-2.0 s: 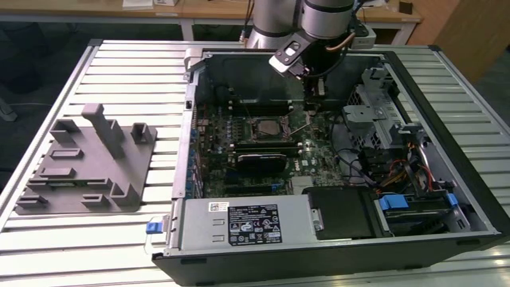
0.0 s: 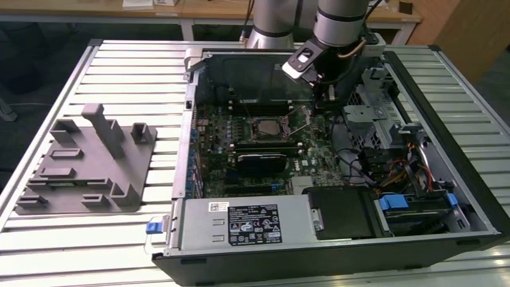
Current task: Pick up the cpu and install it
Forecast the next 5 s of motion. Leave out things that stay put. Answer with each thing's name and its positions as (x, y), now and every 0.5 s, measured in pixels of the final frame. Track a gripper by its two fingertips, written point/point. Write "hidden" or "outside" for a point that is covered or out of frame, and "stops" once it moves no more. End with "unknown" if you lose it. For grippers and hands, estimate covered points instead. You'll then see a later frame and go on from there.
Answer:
metal CPU socket locking lever: (301, 126) (301, 126) (301, 126) (300, 125) (298, 125) (295, 124) (292, 123) (289, 122) (288, 122) stops
gripper: (316, 113)/(316, 113) (315, 115)/(315, 115) (314, 116)/(314, 115) (312, 116)/(312, 115) (308, 116)/(308, 115) (304, 116)/(304, 115) (299, 116)/(299, 115) (295, 116)/(295, 116) (292, 116)/(292, 116) stops

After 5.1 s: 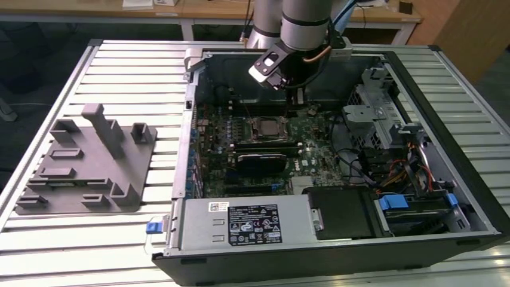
metal CPU socket locking lever: (284, 123) (283, 123) (282, 123) (280, 124) (279, 126) (277, 127) (276, 128) stops
gripper: (290, 116)/(290, 116) (289, 116)/(289, 116) (287, 116)/(287, 116) (284, 118)/(284, 117) (280, 119)/(280, 119) (275, 120)/(275, 120) (271, 121)/(271, 121) stops

